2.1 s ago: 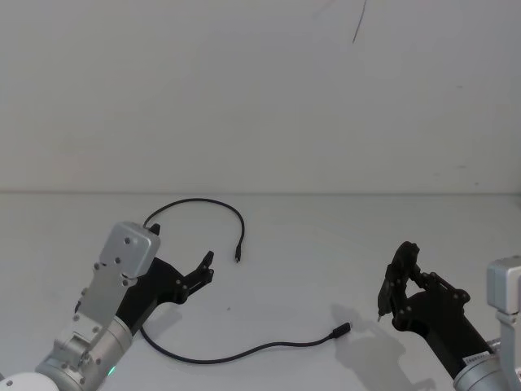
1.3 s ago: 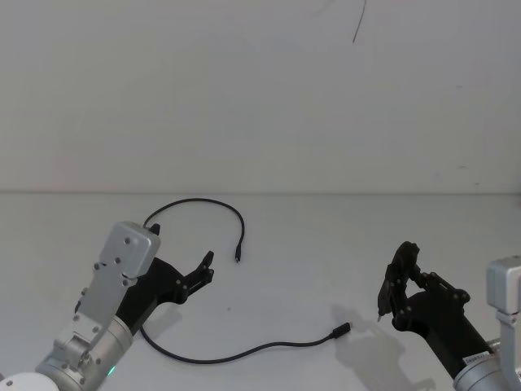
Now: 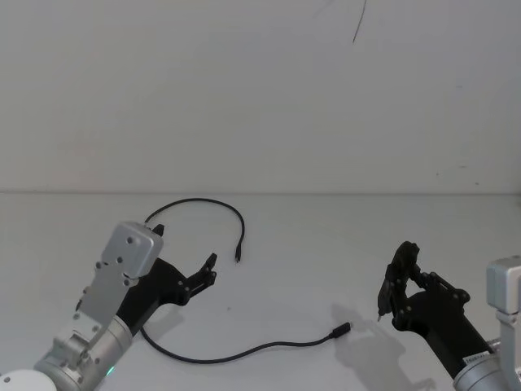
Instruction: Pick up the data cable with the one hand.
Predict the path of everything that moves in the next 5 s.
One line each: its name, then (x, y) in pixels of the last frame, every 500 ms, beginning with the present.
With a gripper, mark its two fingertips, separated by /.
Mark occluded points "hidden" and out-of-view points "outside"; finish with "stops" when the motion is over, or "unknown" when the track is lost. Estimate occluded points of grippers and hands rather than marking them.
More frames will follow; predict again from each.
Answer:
black data cable: (209, 289) (209, 289) (209, 289) (209, 289) (209, 289) (209, 289) (209, 289) (209, 289) (208, 288) (207, 282) (205, 275)
black voltage tester pen: (396, 278) (396, 278) (396, 278) (396, 278) (396, 278) (396, 278) (396, 278) (396, 278) (396, 278) (408, 263) (419, 249)
robot's left gripper: (165, 226)/(214, 256) (179, 242)/(221, 281) (188, 262)/(223, 304) (207, 274)/(237, 320) (230, 292)/(258, 340) (245, 303)/(275, 350) (248, 310)/(280, 355) (252, 315)/(283, 356) (261, 325)/(277, 347) (266, 334)/(268, 338) (259, 321)/(262, 324)
robot's right gripper: (392, 270)/(407, 266) (392, 270)/(407, 266) (392, 270)/(407, 266) (392, 270)/(407, 266) (392, 270)/(407, 266) (392, 270)/(407, 266) (392, 270)/(407, 266) (392, 270)/(407, 266) (392, 270)/(407, 266) (392, 270)/(408, 266) (410, 248)/(426, 245)

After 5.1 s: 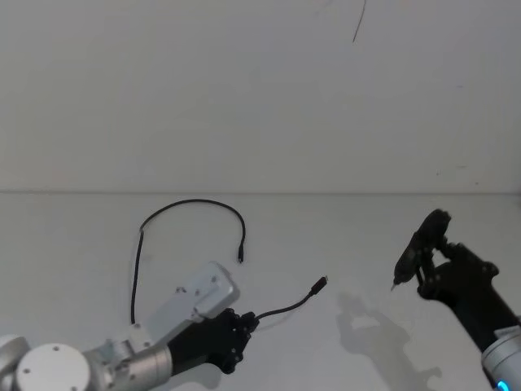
black data cable: (204, 274) (196, 272) (190, 272) stops
black voltage tester pen: (421, 246) (429, 220) (425, 204) (392, 214) (371, 222) (365, 224) (363, 226) (361, 227) (360, 225) (357, 224) (353, 224)
robot's left gripper: (255, 318)/(257, 321) (231, 315)/(232, 319) (222, 316)/(224, 319) stops
robot's right gripper: (417, 239)/(432, 237) (442, 197)/(457, 196) (424, 193)/(437, 194) (392, 202)/(403, 204) (372, 210)/(382, 212) (362, 215)/(372, 216) (361, 217)/(371, 218) (361, 216)/(371, 217) (360, 213)/(370, 215) (358, 212)/(368, 213) (352, 213)/(362, 214)

